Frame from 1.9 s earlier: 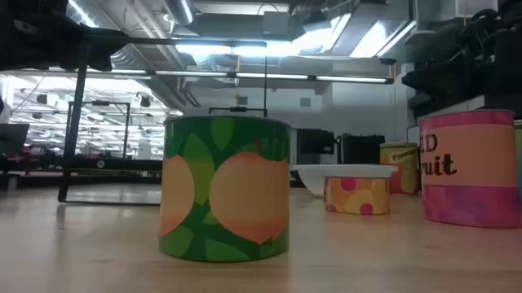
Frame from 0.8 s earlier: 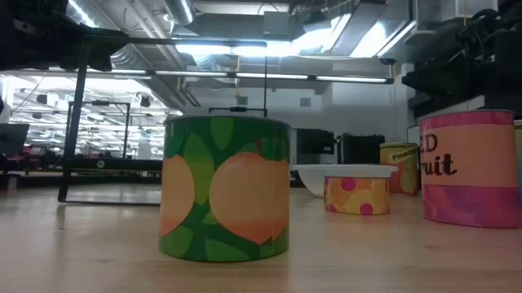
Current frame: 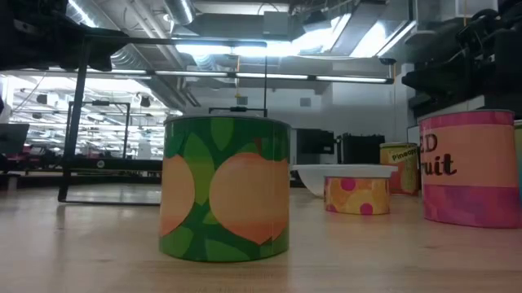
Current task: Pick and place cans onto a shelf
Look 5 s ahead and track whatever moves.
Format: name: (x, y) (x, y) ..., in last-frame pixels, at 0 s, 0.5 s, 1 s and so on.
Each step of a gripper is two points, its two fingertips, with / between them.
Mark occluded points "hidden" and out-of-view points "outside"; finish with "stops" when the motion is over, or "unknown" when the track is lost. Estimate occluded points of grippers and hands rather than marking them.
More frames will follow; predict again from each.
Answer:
yellow pineapple can: (400, 168) (400, 168) (400, 168) (400, 168) (400, 168) (400, 168) (400, 168) (399, 169) (398, 169) (397, 169) (391, 154)
robot's right gripper: (406, 79)/(401, 83) (401, 80)/(398, 85) (401, 69)/(397, 83) (393, 53)/(390, 63) (393, 102)/(390, 103) (392, 126)/(390, 125) (393, 141)/(391, 139) (394, 152)/(392, 149) stops

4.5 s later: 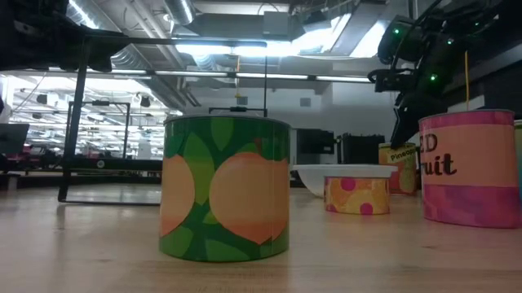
yellow pineapple can: (397, 169) (391, 154) (385, 139) (378, 125) (332, 87) (267, 92) hidden hidden hidden hidden hidden
robot's right gripper: (394, 152)/(393, 151) (394, 152)/(394, 151) (394, 146)/(393, 146) (375, 100)/(375, 100) (330, 65)/(330, 65) (266, 68)/(266, 68) (240, 111)/(240, 111) (234, 118)/(234, 118) (238, 119)/(238, 119) (237, 124)/(237, 124) (236, 124)/(236, 124)

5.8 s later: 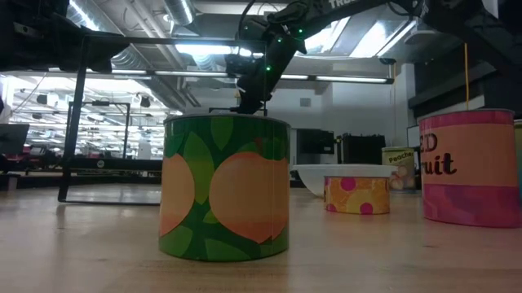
robot's left gripper: (126, 41)/(122, 40) (126, 41)/(122, 40) (126, 41)/(122, 40) (126, 41)/(123, 40) (130, 21)/(127, 19) (134, 12)/(132, 4) (172, 1)/outside (229, 42)/(233, 40) (250, 99)/(254, 98) (249, 120)/(253, 120) (250, 120)/(254, 120)
robot's right gripper: (235, 124)/(236, 124) (234, 118)/(236, 117) (249, 59)/(250, 62) (310, 46)/(307, 52) (364, 50)/(362, 57) (364, 65)/(362, 70) stops

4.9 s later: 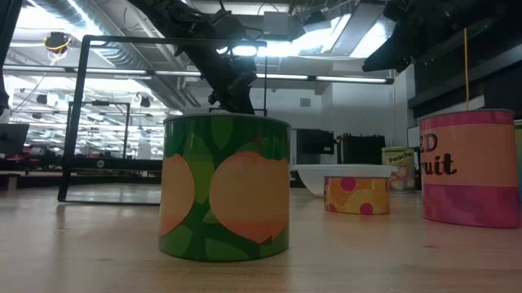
yellow pineapple can: hidden hidden hidden hidden hidden (222, 122) (205, 111) hidden hidden hidden hidden
robot's left gripper: (251, 120)/(255, 119) (247, 123)/(251, 123) (243, 126)/(246, 126) (244, 126)/(245, 126) (243, 125)/(243, 125) (226, 99)/(226, 99) (201, 100)/(201, 100) (196, 119)/(196, 119) (198, 124)/(198, 124) stops

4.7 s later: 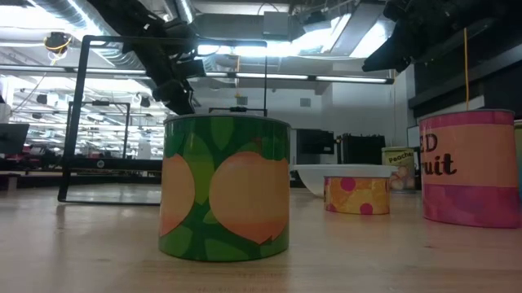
pale yellow peaches can: (399, 170) (399, 170) (399, 170) (399, 170) (399, 170) (399, 170) (396, 167) (390, 162) (385, 157) (348, 124) (289, 85)
robot's left gripper: (198, 125)/(197, 125) (198, 124)/(197, 125) (204, 114)/(203, 115) (193, 70)/(193, 69) (195, 61)/(193, 59) (195, 60)/(193, 59) (195, 60)/(193, 59) (195, 60)/(193, 59) (181, 49)/(179, 46) (160, 84)/(157, 82) (158, 103)/(155, 101)
robot's right gripper: (364, 65)/(362, 71) (364, 65)/(362, 71) (364, 64)/(361, 70) (364, 80)/(368, 84) (385, 134)/(391, 134) (387, 147)/(393, 145) (389, 154)/(393, 153) (390, 154)/(390, 153) (386, 147)/(386, 147) (350, 98)/(350, 98) (288, 59)/(288, 59)

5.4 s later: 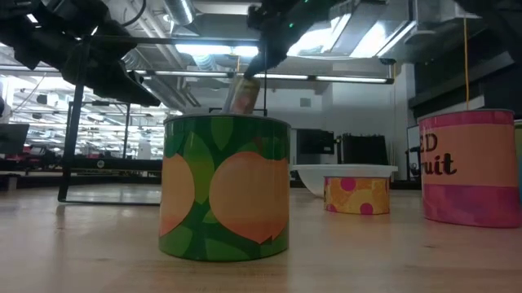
robot's right gripper: (245, 78)/(245, 78) (240, 113)/(240, 113) (240, 120)/(240, 120) (239, 122)/(239, 122) (239, 126)/(239, 126) (237, 125)/(238, 125) (236, 124)/(237, 124) (234, 118)/(235, 118) (249, 116)/(247, 115) (251, 119)/(249, 118) (251, 120)/(248, 119)

